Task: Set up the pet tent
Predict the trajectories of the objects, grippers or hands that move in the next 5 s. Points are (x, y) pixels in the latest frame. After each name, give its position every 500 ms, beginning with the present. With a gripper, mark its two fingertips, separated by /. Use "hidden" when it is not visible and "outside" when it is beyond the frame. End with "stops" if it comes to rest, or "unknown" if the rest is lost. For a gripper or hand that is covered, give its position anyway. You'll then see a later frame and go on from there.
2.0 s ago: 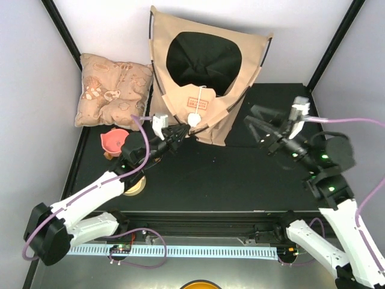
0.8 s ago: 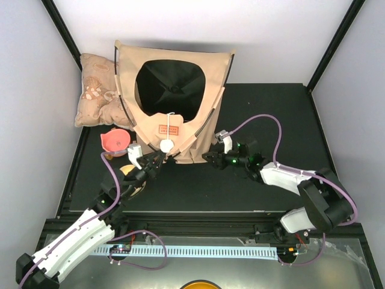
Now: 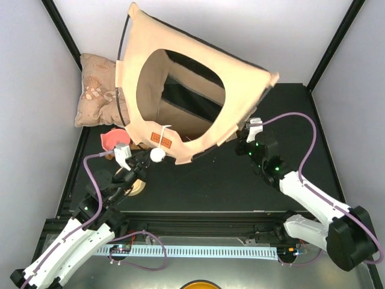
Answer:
beige fabric pet tent: (189, 90) (191, 94) (208, 108) (215, 98) (179, 109) (177, 108) (177, 106) (177, 103) (176, 106) (175, 109) (172, 113)
left gripper: (149, 151)/(152, 154) (153, 140)/(158, 153) (159, 142)/(162, 155) (114, 119)/(133, 118) (166, 106)/(180, 121) (182, 100)/(198, 114) (185, 103)/(200, 117) (187, 106)/(201, 120) (187, 100)/(202, 113) (188, 92)/(203, 104) (196, 96)/(198, 124)
right gripper: (236, 135)/(239, 131) (252, 131)/(256, 127) (257, 132)/(260, 129) (248, 130)/(251, 128) (211, 147)/(214, 144) (209, 158)/(219, 146) (222, 130)/(232, 121) (236, 100)/(245, 94) (230, 103)/(236, 99) (223, 109)/(225, 105) (213, 131)/(213, 128)

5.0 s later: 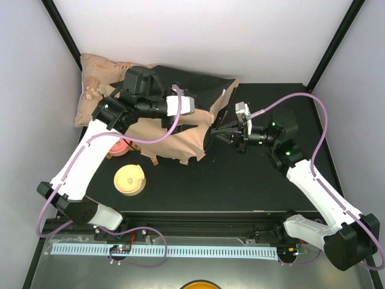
beige fabric pet tent: (172, 113) (172, 114) (171, 116) (170, 118) (170, 117) (169, 117) (169, 118) (169, 119) (169, 122) (235, 99) (264, 113)
left gripper: (197, 96)/(198, 126) (204, 109)/(204, 123) (208, 120)/(208, 124) (208, 124)/(208, 126) (208, 125)/(208, 128) (206, 128)/(207, 131) (206, 133)/(206, 135) (207, 137)/(208, 140) (191, 125)/(196, 150) (177, 127)/(184, 154) (186, 136)/(192, 157)
right gripper: (212, 133)/(212, 130) (212, 136)/(213, 134) (213, 143)/(213, 141) (211, 151)/(212, 149) (209, 151)/(209, 149) (207, 152)/(207, 149) (207, 153)/(208, 150) (208, 152)/(209, 150) (216, 137)/(217, 135) (252, 91)/(256, 87) (271, 74)/(276, 71)

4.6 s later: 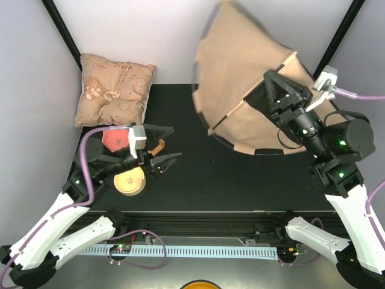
beige fabric pet tent: (262, 89) (265, 123) (266, 125) (265, 125) (261, 128) (262, 135) (242, 114) (199, 83) (183, 115) (211, 119) (215, 124)
left gripper: (174, 129)/(182, 155) (191, 139)/(196, 158) (199, 143)/(203, 157) (197, 139)/(201, 150) (192, 143)/(196, 151) (193, 140)/(194, 143) (173, 114)/(174, 118) (164, 105)/(166, 108) (188, 101)/(189, 104) (191, 84)/(197, 89) (184, 83)/(201, 91)
right gripper: (265, 75)/(270, 70) (273, 74)/(278, 71) (278, 72)/(283, 69) (281, 71)/(287, 68) (280, 71)/(285, 68) (277, 75)/(283, 71) (255, 92)/(270, 81) (242, 97)/(257, 82) (241, 110)/(238, 84) (253, 123)/(249, 98) (235, 137)/(231, 122)

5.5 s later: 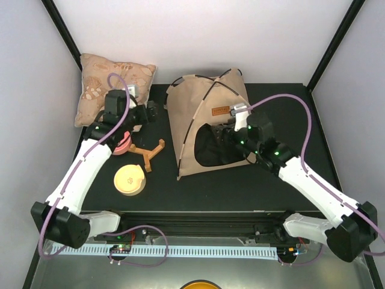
beige fabric pet tent: (215, 124) (215, 124) (218, 104) (219, 99) stops
peach patterned cushion: (114, 92) (114, 92) (114, 93) (115, 95) (130, 72) (151, 143) (204, 173) (216, 181) (216, 181) (217, 182) (218, 185)
left gripper: (153, 102)/(156, 116) (142, 97)/(146, 111) (142, 93)/(144, 106) (138, 89)/(138, 102) (133, 68)/(133, 84) (147, 137)/(148, 140) (222, 169)/(223, 173) (189, 159)/(190, 164) (191, 174)/(192, 178) (202, 183)/(203, 187) (212, 185)/(212, 188)
right gripper: (216, 138)/(212, 127) (196, 137)/(192, 126) (201, 115)/(196, 102) (206, 103)/(214, 96) (214, 107)/(226, 101) (228, 128)/(241, 122) (237, 170)/(237, 156) (249, 165)/(253, 151) (238, 172)/(241, 164) (220, 177)/(222, 174) (209, 180)/(211, 177)

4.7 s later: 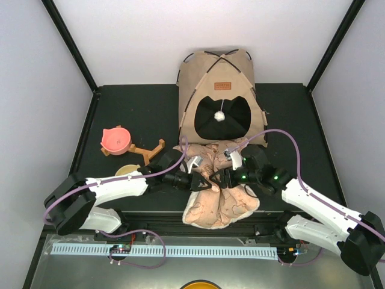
beige fabric pet tent: (220, 98) (220, 98) (220, 98) (219, 99) (219, 101) (220, 103) (218, 106) (213, 113) (207, 120) (206, 124) (208, 126)
peach patterned cushion: (218, 183) (219, 184) (224, 173) (229, 148) (231, 147) (234, 146) (234, 145) (232, 144) (229, 144) (225, 137) (223, 138)
left gripper: (211, 184)/(211, 187) (211, 180)/(212, 184) (198, 157)/(199, 163) (183, 127)/(182, 133) (188, 125)/(187, 130) (192, 124)/(193, 128) (196, 126)/(197, 129) (197, 136)/(197, 139) (198, 145)/(198, 148) (197, 152)/(197, 155) (198, 153)/(198, 156)
right gripper: (209, 179)/(211, 176) (212, 179)/(214, 176) (222, 166)/(223, 163) (230, 141)/(232, 137) (231, 137)/(233, 133) (233, 133)/(234, 129) (231, 130)/(233, 126) (226, 129)/(227, 126) (220, 128)/(222, 125) (223, 119)/(225, 115) (222, 124)/(226, 119)

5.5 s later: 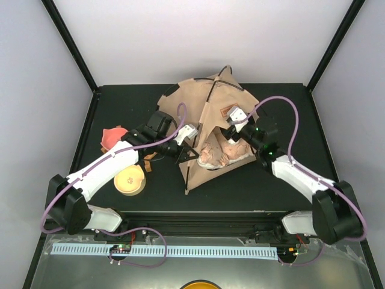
beige fabric pet tent: (211, 126) (218, 126) (220, 128) (215, 126) (210, 124) (205, 122) (205, 122) (205, 122) (212, 102) (224, 74) (227, 108)
peach patterned cushion: (221, 140) (221, 140) (223, 141) (217, 139) (211, 138) (205, 136) (205, 136) (205, 136) (210, 120) (221, 97) (226, 122)
left gripper: (199, 154)/(199, 157) (197, 152)/(197, 155) (199, 153)/(199, 156) (189, 146)/(190, 150) (179, 139)/(180, 143) (170, 132)/(170, 136) (175, 118)/(175, 122) (182, 106)/(181, 110) (188, 95)/(188, 98) (196, 75)/(195, 78) (205, 84)/(205, 87)
right gripper: (220, 130)/(227, 123) (215, 154)/(221, 151) (210, 164)/(219, 158) (222, 154)/(228, 148) (234, 143)/(237, 138) (246, 133)/(246, 128) (237, 119)/(238, 115) (227, 106)/(229, 103) (231, 95)/(233, 92) (244, 80)/(246, 77) (245, 87)/(247, 84)

